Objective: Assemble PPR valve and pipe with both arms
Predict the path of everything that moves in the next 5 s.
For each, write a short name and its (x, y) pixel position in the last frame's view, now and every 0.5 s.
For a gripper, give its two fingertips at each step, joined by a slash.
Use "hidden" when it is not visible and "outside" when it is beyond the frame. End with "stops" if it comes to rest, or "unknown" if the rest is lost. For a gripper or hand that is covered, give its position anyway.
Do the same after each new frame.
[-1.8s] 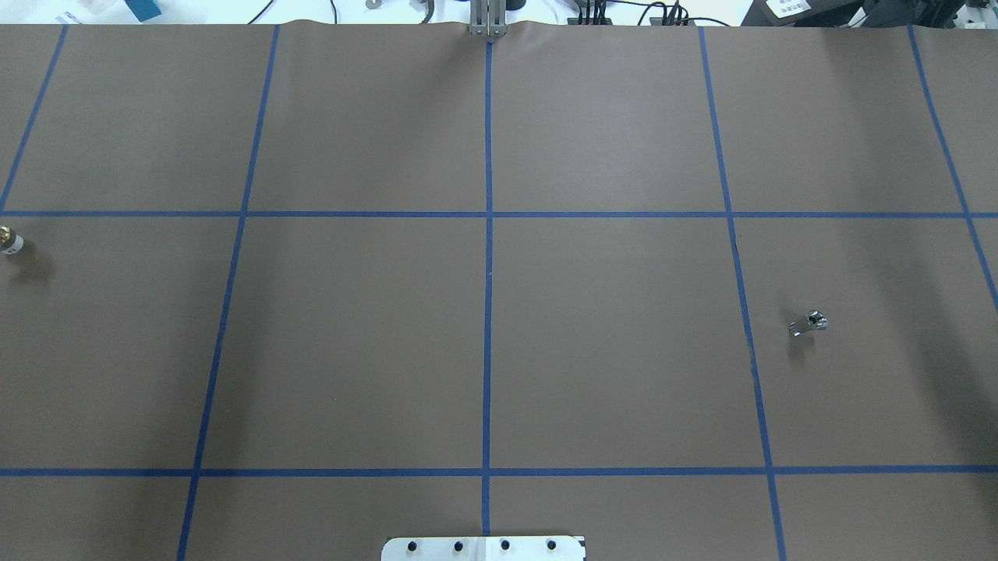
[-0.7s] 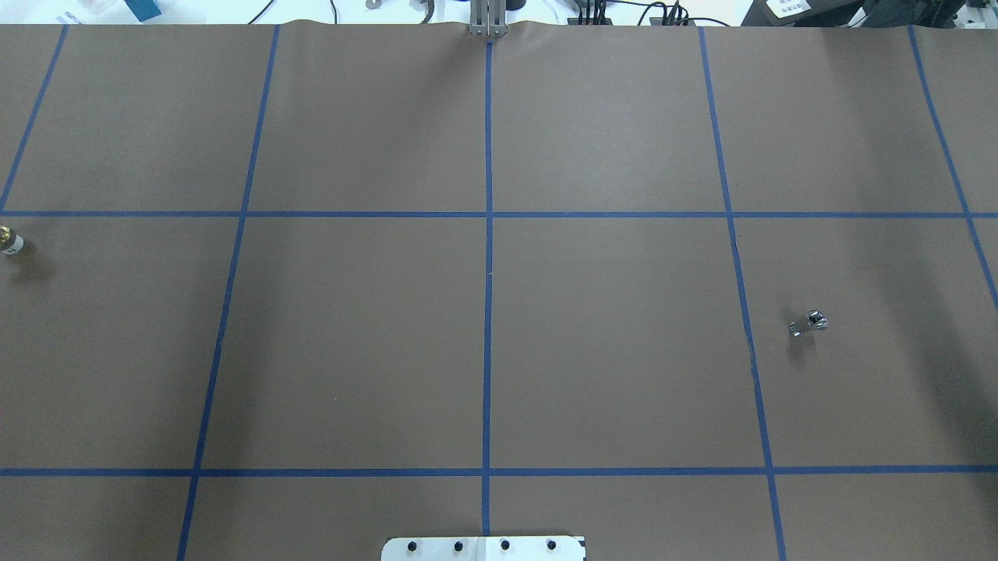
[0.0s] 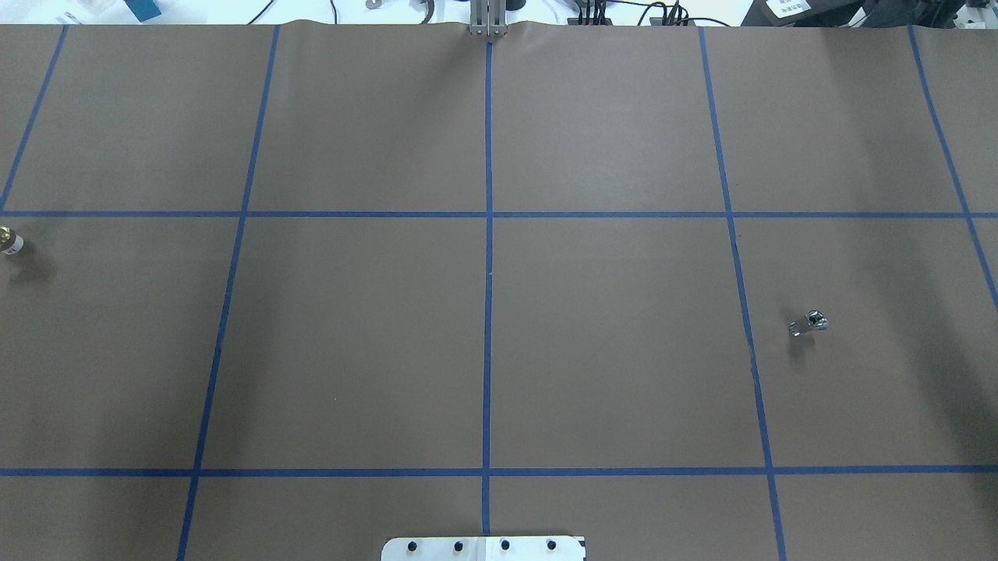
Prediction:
white and brass PPR valve: (9, 242) (9, 242) (9, 242) (9, 242) (9, 242) (9, 242) (10, 242) (11, 242) (11, 240) (15, 234) (31, 189)
robot's left gripper: outside outside outside outside outside outside outside outside outside outside outside/(7, 173)
robot's right gripper: outside outside (989, 252)/outside (978, 261)/outside (976, 258)/outside (974, 254)/outside stops

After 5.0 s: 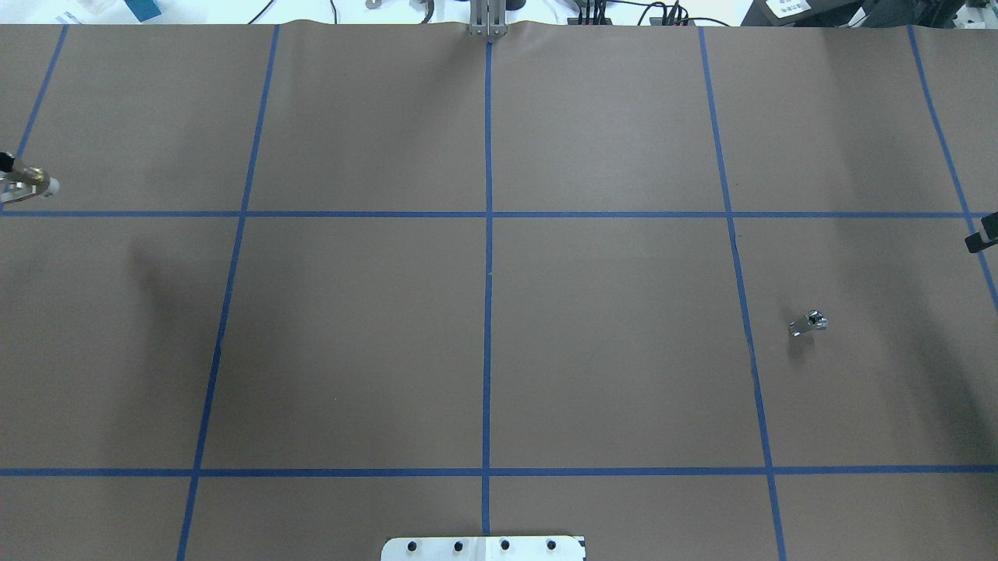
white and brass PPR valve: (33, 185) (226, 192) (369, 217) (483, 242) (491, 250) stops
robot's left gripper: outside/(15, 169) (190, 171)/(215, 167) (402, 213)/(427, 209) (469, 237)/(492, 233) (477, 244)/(500, 240) (476, 247)/(500, 242) (471, 247)/(507, 241) (457, 235)/(499, 227) (358, 226)/(405, 221) (329, 232)/(378, 227) (325, 232)/(375, 228)
robot's right gripper: (970, 248)/outside (970, 248)/outside (969, 247)/outside (968, 247)/outside (967, 246)/outside (968, 246)/outside (968, 247)/outside (936, 253)/(992, 252) (843, 278)/(899, 278) (789, 316)/(846, 319) (784, 326)/(840, 331)

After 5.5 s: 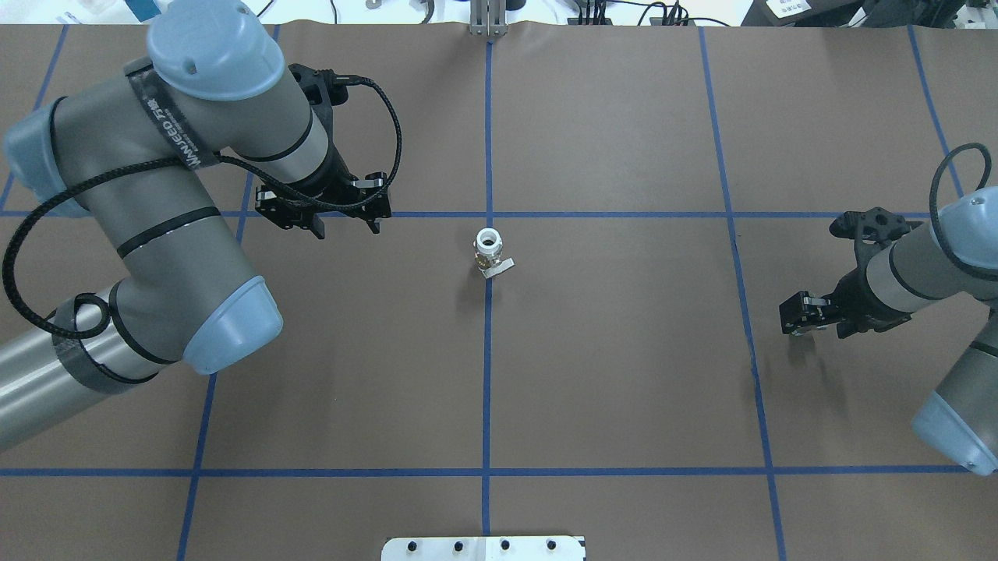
small chrome pipe fitting: (808, 324) (808, 324) (808, 322) (809, 318) (769, 283) (652, 236) (519, 222) (482, 224) (486, 227) stops
robot's left gripper: (325, 233)/(375, 228) (324, 234)/(374, 229) (324, 234)/(374, 229) (323, 234)/(373, 229) (303, 234)/(352, 230) (200, 220)/(250, 223) (82, 204)/(132, 214) (54, 205)/(112, 219) stops
robot's right gripper: (784, 328)/(836, 332) (789, 330)/(832, 333) (803, 328)/(824, 330) (807, 321)/(825, 323) (767, 285)/(784, 287) (644, 238)/(663, 242) (505, 226)/(523, 233) (472, 228)/(489, 236) (477, 226)/(494, 234) (481, 230)/(497, 238) (481, 234)/(498, 242)

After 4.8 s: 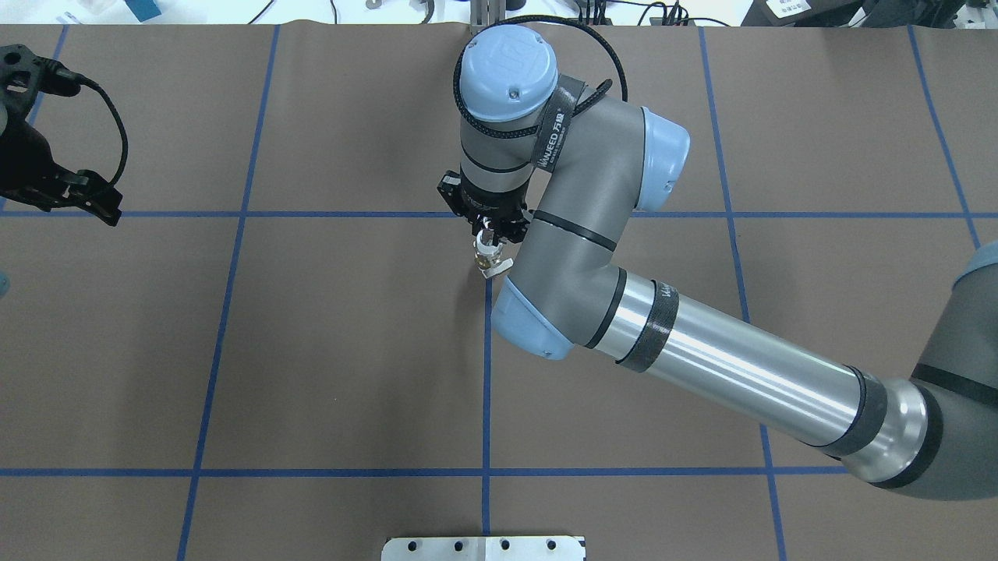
robot's left gripper: (53, 205)/(114, 219) (53, 205)/(115, 219) (54, 204)/(115, 219) (54, 204)/(115, 218) (53, 204)/(115, 218) (53, 204)/(115, 218) (54, 204)/(115, 218) (50, 205)/(112, 219) outside/(67, 213) outside outside
robot's right gripper: (480, 233)/(497, 241) (482, 234)/(498, 242) (483, 235)/(499, 242) (482, 234)/(498, 242) (480, 234)/(501, 244) (474, 230)/(508, 246) (462, 222)/(517, 247) (508, 226)/(566, 251) (683, 229)/(747, 242) (873, 223)/(940, 224) (980, 239)/outside

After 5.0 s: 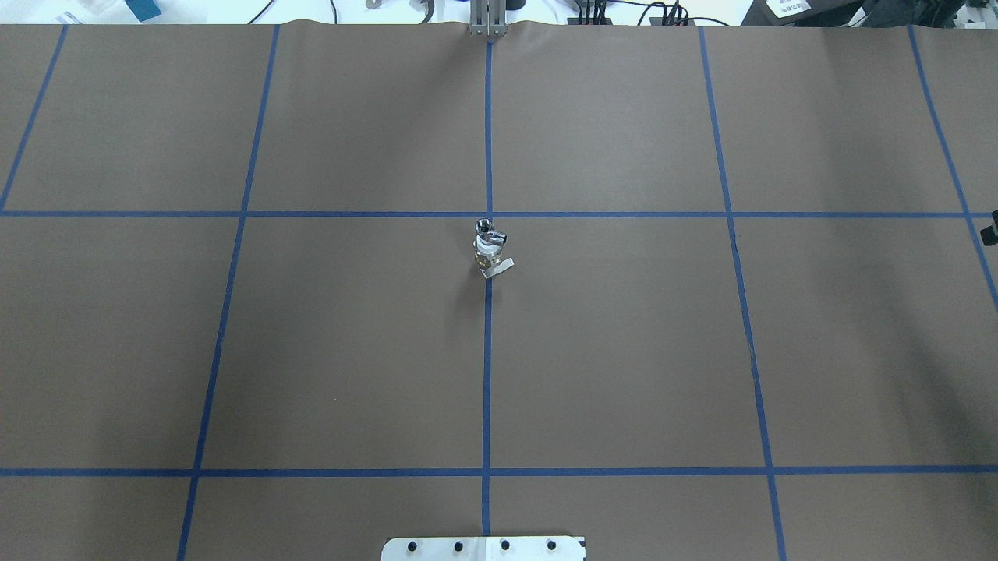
robot's right gripper: (985, 240)/outside outside outside outside outside outside outside outside outside outside outside

